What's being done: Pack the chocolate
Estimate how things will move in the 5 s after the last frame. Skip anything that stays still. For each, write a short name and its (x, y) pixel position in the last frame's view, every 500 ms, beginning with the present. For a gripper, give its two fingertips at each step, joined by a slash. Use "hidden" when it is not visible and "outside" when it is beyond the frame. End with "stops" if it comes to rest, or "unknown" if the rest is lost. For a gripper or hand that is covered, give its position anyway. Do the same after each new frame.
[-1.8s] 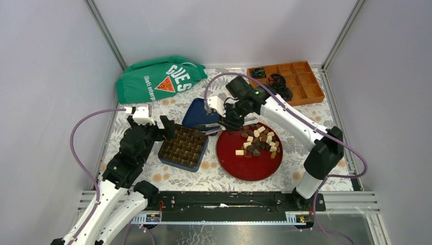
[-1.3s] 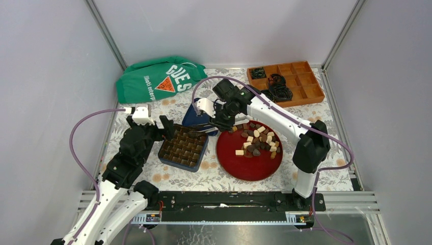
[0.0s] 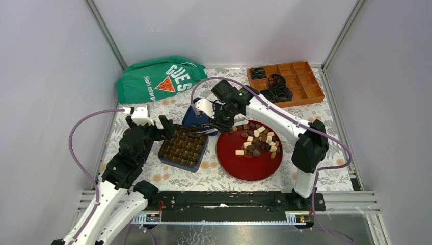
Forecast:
metal tongs: (218, 127) (245, 136) (271, 146) (269, 149) (267, 149) (266, 147) (261, 139) (242, 131) (220, 126) (209, 127) (207, 127)
white chocolate piece: (240, 153) (240, 153) (240, 153) (240, 153) (240, 153) (240, 150) (233, 140) (214, 132) (192, 127) (185, 131) (185, 133)
robot's left gripper: (151, 120)/(171, 120) (153, 120)/(173, 120) (159, 121)/(179, 122) (159, 121)/(179, 122) (160, 121)/(179, 123) (160, 121)/(179, 123) (160, 121)/(180, 123) (157, 120)/(177, 121) stops
robot's right gripper: (221, 132)/(221, 124) (248, 130)/(249, 122) (272, 152)/(275, 145) (272, 155)/(273, 148) (271, 155)/(273, 149) (268, 154)/(269, 148) (265, 146)/(266, 140) (245, 133)/(245, 128) (222, 130)/(223, 125) (212, 131)/(213, 126) (209, 131)/(210, 126)

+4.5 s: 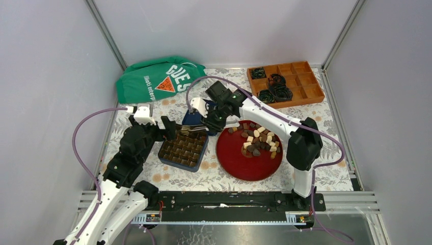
metal tongs: (208, 127) (207, 127) (206, 127) (220, 129) (245, 133) (267, 138) (274, 144) (282, 146) stops
robot's left gripper: (154, 120)/(174, 121) (154, 120)/(174, 121) (154, 120)/(174, 121) (156, 120)/(175, 121) (173, 86)/(183, 75) (184, 79)/(190, 64) (196, 85)/(203, 71) (192, 94)/(205, 87) (187, 111)/(205, 119) (177, 113)/(196, 122) (177, 113)/(196, 123)
robot's right gripper: (211, 132)/(212, 126) (209, 131)/(210, 126) (209, 132)/(210, 126) (212, 130)/(213, 124) (247, 132)/(249, 126) (268, 145)/(271, 140) (274, 151)/(278, 145) (282, 152)/(286, 147) stops

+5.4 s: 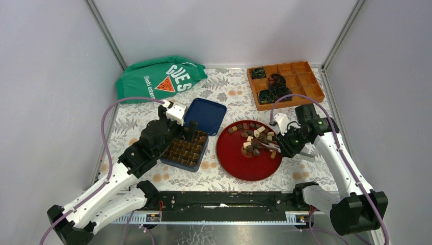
metal tongs: (283, 148) (283, 148) (283, 147) (278, 141) (261, 126) (234, 119) (219, 120) (205, 122) (199, 123) (206, 122) (236, 118)
robot's left gripper: (178, 114)/(197, 123) (178, 114)/(197, 123) (179, 114)/(197, 123) (179, 114)/(197, 123) (169, 112)/(189, 119) (162, 109)/(183, 114) (159, 109)/(181, 113) (158, 109)/(180, 113) (158, 109)/(179, 113) (158, 109)/(179, 113) (180, 113)/(198, 118)
robot's right gripper: (283, 155)/(287, 150) (283, 155)/(287, 150) (282, 154)/(285, 150) (279, 148)/(282, 144) (264, 133)/(265, 129) (236, 124)/(237, 121) (213, 125)/(215, 122) (203, 127)/(205, 123) (202, 130)/(204, 125) (203, 129)/(204, 125) (240, 117)/(241, 113)

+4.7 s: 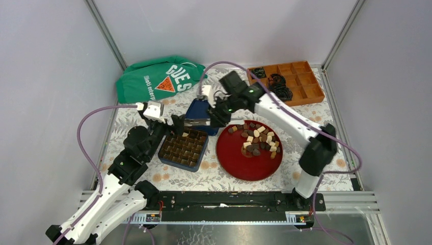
metal tongs: (212, 122) (255, 116) (262, 121) (264, 122) (264, 122) (265, 122) (266, 122) (267, 121) (267, 121) (273, 127) (284, 144)
blue square lid: (205, 116) (205, 116) (205, 116) (205, 116) (205, 116) (209, 102) stops
white chocolate piece: (185, 135) hidden (185, 135) (185, 135) (185, 135) (185, 131) (186, 126) (184, 126) (185, 132) stops
robot's left gripper: (164, 110)/(185, 114) (178, 121)/(196, 123) (163, 123)/(179, 124) (166, 129)/(174, 129) (170, 127)/(174, 126) (170, 128)/(170, 128) (170, 119)/(170, 119) (168, 119)/(168, 119) (168, 130)/(168, 130) (167, 131)/(174, 129) (165, 112)/(181, 114)
robot's right gripper: (211, 127)/(212, 123) (255, 122)/(257, 119) (264, 127)/(266, 124) (264, 128)/(266, 125) (264, 128)/(266, 125) (265, 127)/(267, 124) (266, 126)/(268, 123) (267, 126)/(269, 123) (267, 126)/(269, 123) (271, 130)/(274, 127) (285, 150)/(288, 145)

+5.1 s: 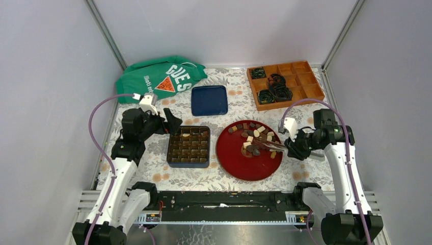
metal tongs: (288, 149) (288, 159) (288, 157) (286, 157) (284, 156) (283, 156) (280, 150) (265, 141) (242, 135) (233, 134) (229, 133)
dark chocolate piece: (257, 153) (257, 153) (257, 153) (256, 152) (255, 152) (255, 151) (250, 147) (234, 139) (212, 137) (203, 136) (199, 136)
robot's right gripper: (289, 155)/(291, 149) (292, 166)/(295, 160) (291, 164)/(294, 157) (289, 163)/(291, 156) (284, 164)/(287, 157) (287, 163)/(289, 157) (283, 158)/(285, 152) (266, 144)/(268, 138) (243, 138)/(243, 132) (233, 137)/(233, 131) (232, 137)/(233, 130)

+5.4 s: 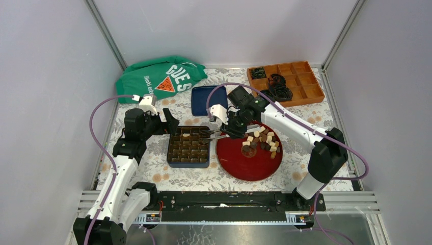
metal tongs: (226, 133) (229, 132) (245, 129) (271, 135) (284, 145) (285, 151) (284, 151) (282, 150) (282, 149) (279, 144) (277, 139)
robot's right gripper: (232, 138)/(232, 131) (232, 138)/(232, 131) (247, 135)/(249, 128) (271, 141)/(274, 135) (283, 150)/(287, 144) (285, 158)/(289, 152) (284, 159)/(288, 153) (282, 157)/(285, 152) (281, 156)/(284, 151) (282, 150)/(285, 145) (271, 142)/(274, 137)

